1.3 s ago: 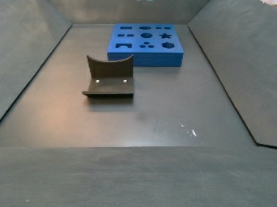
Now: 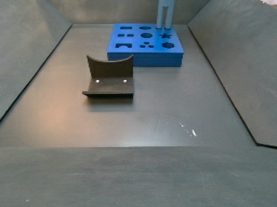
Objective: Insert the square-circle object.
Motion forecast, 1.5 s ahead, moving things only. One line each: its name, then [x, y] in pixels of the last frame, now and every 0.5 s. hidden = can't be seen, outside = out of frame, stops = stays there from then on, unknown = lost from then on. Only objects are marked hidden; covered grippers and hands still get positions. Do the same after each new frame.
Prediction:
light blue square-circle peg: [166, 8] [166, 8] [166, 12] [165, 17]

